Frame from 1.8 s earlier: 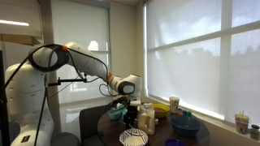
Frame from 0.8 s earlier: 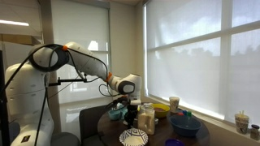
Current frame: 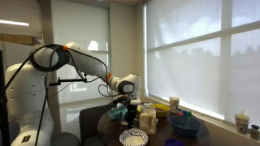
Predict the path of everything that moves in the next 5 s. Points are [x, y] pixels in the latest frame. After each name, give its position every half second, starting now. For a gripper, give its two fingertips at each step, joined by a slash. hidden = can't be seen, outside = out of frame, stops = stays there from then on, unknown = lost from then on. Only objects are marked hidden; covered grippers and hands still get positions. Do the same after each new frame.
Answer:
white plastic spoon: [131, 125] [131, 124] [132, 118] [132, 111] [132, 108] [133, 104] [135, 100] [140, 101] [148, 103] [153, 105] [155, 103]
gripper: [130, 126]/[131, 125] [130, 125]/[131, 124] [130, 119]/[131, 118] [130, 111]/[131, 111] [131, 111]/[131, 110] [132, 105]/[133, 105] [133, 100]/[134, 99] [139, 102]/[141, 101] [148, 104]/[149, 103] [153, 106]/[154, 105] [155, 107]/[156, 106]

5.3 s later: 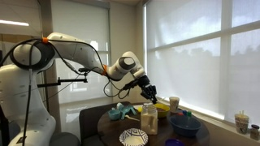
white plastic spoon: [156, 102] [156, 99] [154, 97] [154, 95] [154, 94] [155, 92] [155, 91] [154, 92] [153, 93] [151, 93] [146, 92]
gripper: [156, 103]/[157, 102] [156, 99]/[157, 99] [154, 97]/[155, 96] [155, 95]/[156, 95] [155, 93]/[156, 93] [154, 93]/[155, 92] [154, 90]/[155, 90] [154, 91]/[155, 91] [153, 95]/[154, 95] [152, 93]/[153, 92] [146, 92]/[146, 91]

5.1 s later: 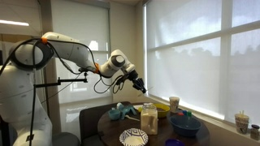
white plastic spoon: [145, 92] [140, 97] [135, 101] [127, 110] [124, 119] [126, 122] [128, 124] stops
gripper: [145, 93]/[145, 92] [139, 99]/[139, 98] [134, 101]/[135, 100] [126, 111]/[127, 110] [124, 119]/[125, 118] [126, 123]/[127, 122] [128, 124]/[129, 123] [127, 125]/[129, 123] [128, 119]/[131, 114] [128, 119]/[131, 114] [133, 113]/[137, 107]

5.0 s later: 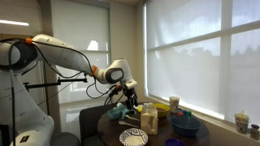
gripper: [133, 113]/[137, 107] [137, 102]/[140, 95] [144, 103]/[145, 99] [148, 108]/[148, 104] [150, 110]/[150, 107] [150, 113]/[150, 110] [150, 114]/[150, 111] [150, 113]/[149, 113] [150, 112]/[150, 111] [150, 101]/[150, 101] [141, 94]/[141, 93]

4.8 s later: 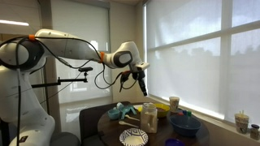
gripper: [146, 96]/[146, 95] [138, 93]/[138, 93] [135, 94]/[135, 93] [125, 103]/[125, 103] [119, 114]/[119, 113] [120, 119]/[120, 118] [122, 121]/[122, 121] stops

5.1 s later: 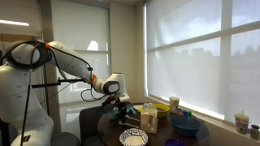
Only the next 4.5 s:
gripper: [123, 123]/[124, 122] [123, 123]/[125, 121] [123, 123]/[125, 120] [124, 123]/[126, 120] [126, 125]/[128, 122] [128, 126]/[130, 123] [129, 125]/[131, 122] stops

